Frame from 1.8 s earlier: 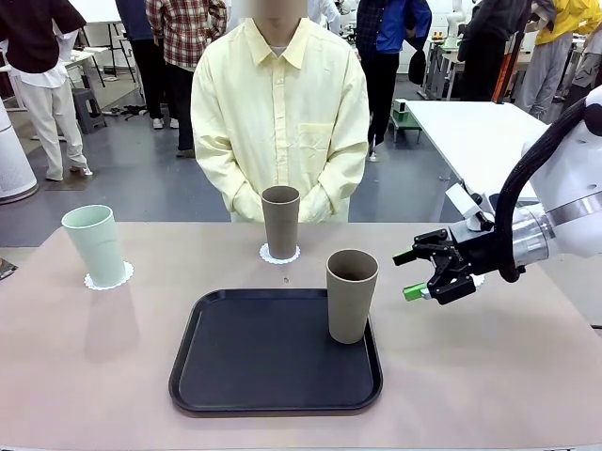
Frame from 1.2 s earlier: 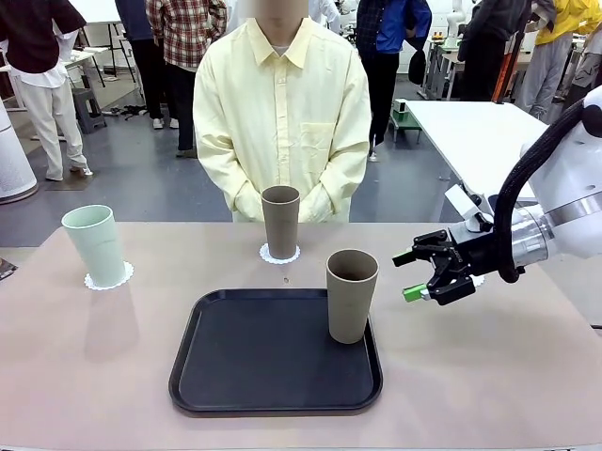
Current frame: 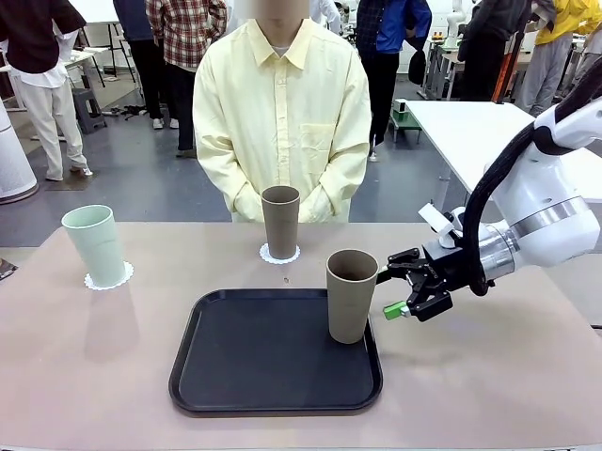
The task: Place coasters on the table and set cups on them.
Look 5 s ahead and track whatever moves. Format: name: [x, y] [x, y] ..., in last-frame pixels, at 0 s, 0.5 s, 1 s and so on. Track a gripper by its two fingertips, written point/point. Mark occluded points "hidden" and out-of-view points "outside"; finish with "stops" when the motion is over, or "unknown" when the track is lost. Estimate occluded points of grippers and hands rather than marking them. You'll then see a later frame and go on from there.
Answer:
brown cup: [351, 295] [351, 295] [350, 295] [348, 294] [346, 293] [344, 295] [347, 289] [362, 261] [387, 217] [417, 200] [501, 169]
robot's right gripper: [370, 283]/[383, 313] [363, 280]/[377, 313] [355, 283]/[369, 316] [347, 283]/[361, 315] [339, 282]/[352, 313] [332, 292]/[340, 311] [332, 289]/[345, 316] [358, 244]/[366, 270] [375, 214]/[383, 241] [406, 199]/[410, 222] [493, 169]/[490, 182]

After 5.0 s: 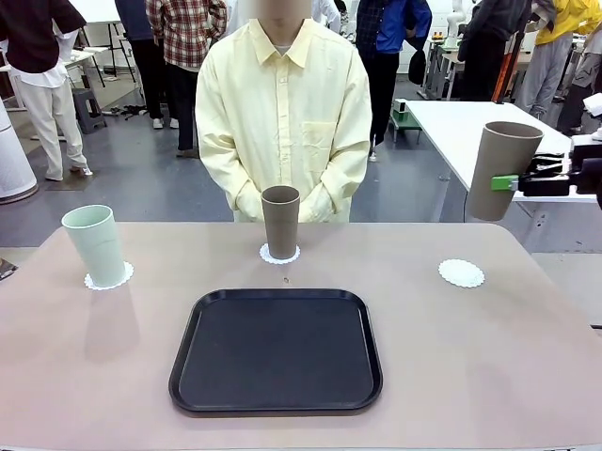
brown cup: [501, 169] [500, 175] [499, 180] [489, 204] [479, 223] [475, 230] [473, 235] [472, 240] [474, 243] [477, 245] [480, 247]
robot's right gripper: [493, 169]/[490, 182] [499, 169]/[495, 182] [496, 175]/[493, 187] [482, 204]/[480, 217] [471, 222]/[471, 236] [468, 227]/[469, 241] [465, 232]/[466, 246] [466, 238]/[468, 253] [468, 243]/[472, 260] [474, 252]/[480, 269] [493, 267]/[502, 282]

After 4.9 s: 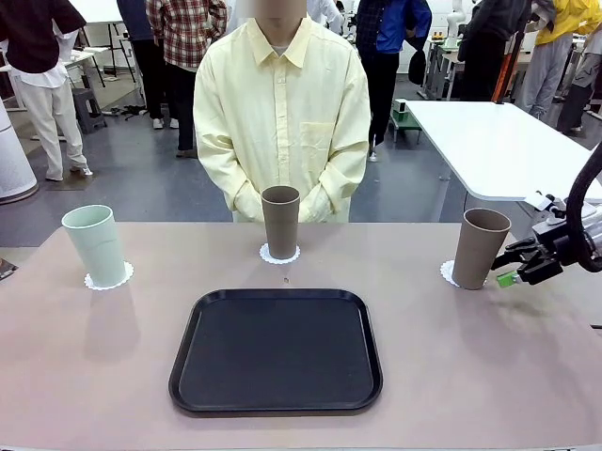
robot's right gripper: [490, 267]/[498, 282] [513, 261]/[522, 278] [550, 244]/[569, 269] [544, 228]/[570, 257] [549, 231]/[575, 259] [547, 231]/[573, 259] [549, 229]/[572, 256] outside/[594, 231] outside/[590, 236] outside outside

